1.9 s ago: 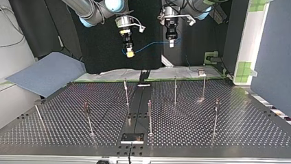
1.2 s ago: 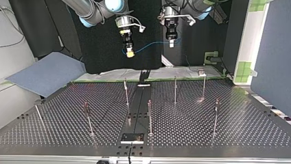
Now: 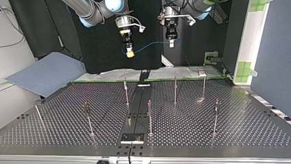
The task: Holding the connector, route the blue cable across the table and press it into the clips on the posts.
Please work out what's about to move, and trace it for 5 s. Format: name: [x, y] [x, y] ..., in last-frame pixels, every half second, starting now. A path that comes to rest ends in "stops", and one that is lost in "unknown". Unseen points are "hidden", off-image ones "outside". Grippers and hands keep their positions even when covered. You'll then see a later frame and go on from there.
blue cable with connector: [167, 43] [167, 43] [167, 42] [167, 42] [167, 42] [170, 40] [174, 40] [178, 46] [183, 51] [195, 58] [200, 66]
robot's left gripper: [172, 47] [172, 47] [171, 45] [171, 45] [171, 45] [172, 45] [182, 40] [189, 51] [198, 56] [210, 66] [219, 74]
robot's right gripper: [131, 54] [131, 54] [132, 52] [133, 48] [133, 48] [132, 49] [132, 53] [138, 62] [144, 70] [154, 72] [159, 76]

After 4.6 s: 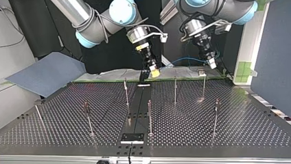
blue cable with connector: [197, 60] [200, 67] [204, 74] [207, 82] [212, 90] [215, 97] [215, 97] [213, 101] stops
robot's left gripper: [214, 67] [219, 75] [224, 83] [228, 92] [232, 98] [244, 106] [240, 111] [237, 119] [239, 120] [241, 116] [240, 109]
robot's right gripper: [155, 73] [160, 77] [162, 84] [169, 91] [173, 101] [179, 110] [179, 107] [177, 109] [173, 112] [173, 113] [168, 113]

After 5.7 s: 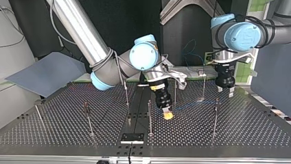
blue cable with connector: [210, 98] [210, 98] [210, 98] [210, 98] [210, 98] [210, 98] [210, 96] [209, 92] [208, 89] stops
robot's left gripper: [227, 94] [220, 96] [213, 103] [205, 112] [201, 117] [203, 116] [204, 104] [201, 91] [195, 82] [191, 79] [188, 80]
robot's right gripper: [169, 112] [168, 113] [168, 113] [168, 112] [168, 113] [168, 112] [167, 108] [165, 97] [163, 84] [160, 78] [156, 78]

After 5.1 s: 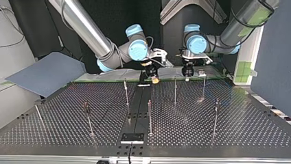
robot's left gripper: [187, 81] [187, 87] [190, 96] [192, 100] [193, 91] [189, 81] [188, 76] [178, 72] [165, 74] [160, 80] [158, 84]
robot's right gripper: [155, 78] [153, 80] [148, 86] [145, 90] [143, 90] [142, 90] [142, 89] [142, 89] [140, 89] stops

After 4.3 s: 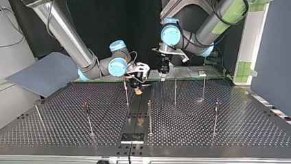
blue cable with connector: [205, 85] [205, 85] [205, 85] [205, 85] [205, 85] [204, 85] [203, 86] [202, 87] [201, 87] [200, 88] [199, 89]
robot's left gripper: [162, 78] [160, 83] [159, 88] [157, 93] [158, 92] [160, 91] [159, 95] [161, 100] [166, 103] [167, 111] [165, 118]
robot's right gripper: [140, 89] [139, 89] [139, 89] [139, 89] [139, 89] [136, 94] [134, 94] [129, 99] [127, 99] [128, 101] [122, 107]

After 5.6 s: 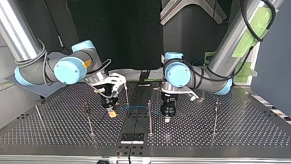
robot's left gripper: [168, 122] [168, 119] [167, 112] [166, 104] [162, 98] [151, 94] [138, 92] [132, 98] [126, 108] [127, 113] [126, 118]
robot's right gripper: [115, 110] [112, 112] [107, 114] [104, 114] stops

